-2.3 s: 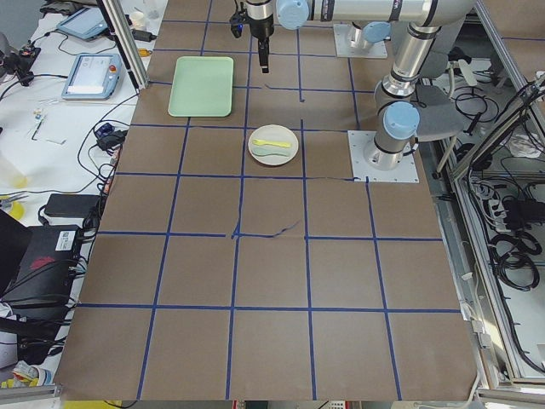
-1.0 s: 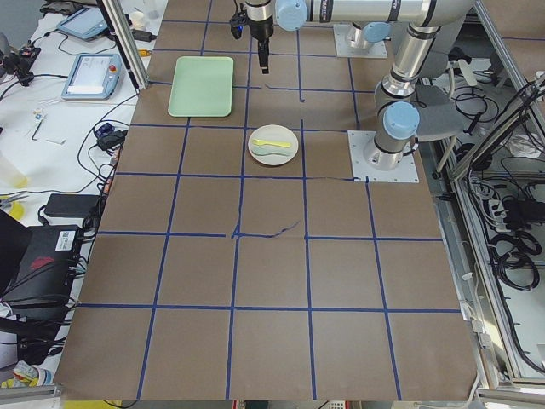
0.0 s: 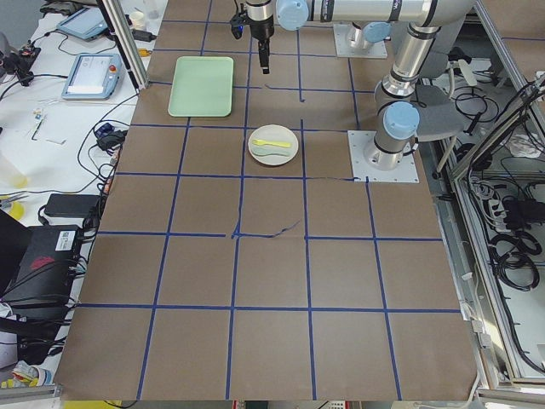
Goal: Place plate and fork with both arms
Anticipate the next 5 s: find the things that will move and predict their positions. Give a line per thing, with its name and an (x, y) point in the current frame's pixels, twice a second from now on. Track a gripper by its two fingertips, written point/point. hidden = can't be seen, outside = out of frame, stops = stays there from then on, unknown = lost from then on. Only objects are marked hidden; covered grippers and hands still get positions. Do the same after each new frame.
white round plate: (273, 145) (273, 145) (273, 145) (273, 145) (273, 145) (273, 145) (270, 141) (254, 123) (243, 110) hidden hidden
right gripper: (266, 73)/(265, 68) (263, 102)/(263, 97) (262, 131)/(261, 126) (263, 163)/(262, 157) (265, 166)/(265, 160) (267, 167)/(267, 162) (266, 164)/(266, 159) (251, 147)/(251, 142) (236, 131)/(236, 127) (222, 121)/(222, 116) (208, 110)/(208, 106)

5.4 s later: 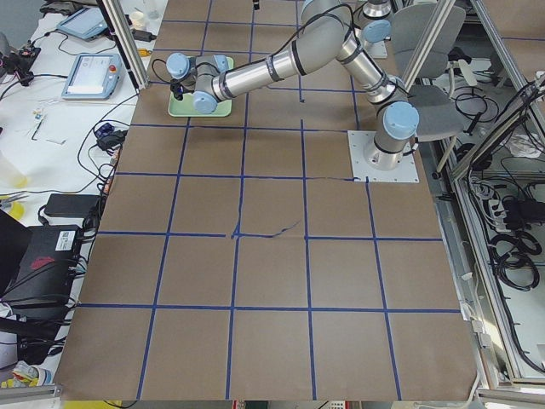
yellow plastic fork: hidden hidden hidden hidden (203, 81) (203, 81) (203, 81) (203, 81) (203, 81) (200, 73) (199, 64)
right gripper: (197, 102)/(197, 98) (201, 102)/(201, 97) (208, 106)/(208, 101) (217, 112)/(215, 107) (225, 118)/(223, 113) (230, 121)/(228, 116) stops
left gripper: (256, 10)/(256, 6) (255, 10)/(255, 6) (245, 22)/(245, 17) (229, 41)/(229, 36) (213, 60)/(213, 55) (207, 72)/(207, 67) (208, 81)/(208, 76) (208, 82)/(208, 78) (208, 82)/(208, 79) (206, 74)/(206, 71) (205, 65)/(205, 62)

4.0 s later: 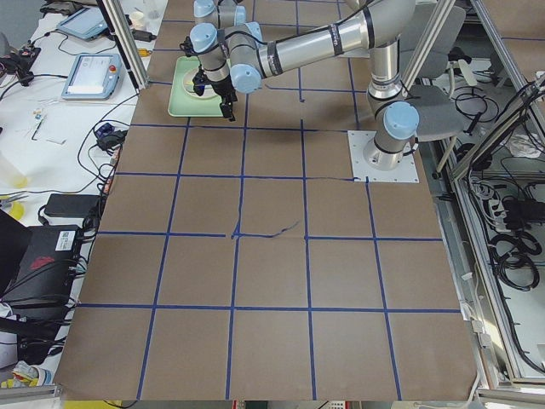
yellow plastic fork: (203, 81) (200, 73) (199, 64) (203, 65) stops
right gripper: (232, 121)/(230, 116) (232, 121)/(230, 116) (232, 121)/(229, 116) (233, 121)/(230, 116) (234, 120)/(231, 115) (239, 110)/(237, 105) (244, 99)/(242, 94) (248, 91)/(246, 86) (251, 87)/(250, 82) (254, 84)/(253, 78) (255, 81)/(255, 76)
left gripper: (208, 82)/(208, 79) (206, 74)/(206, 71) (205, 65)/(205, 62) (209, 66)/(209, 63) (212, 67)/(212, 63) outside outside outside outside outside outside

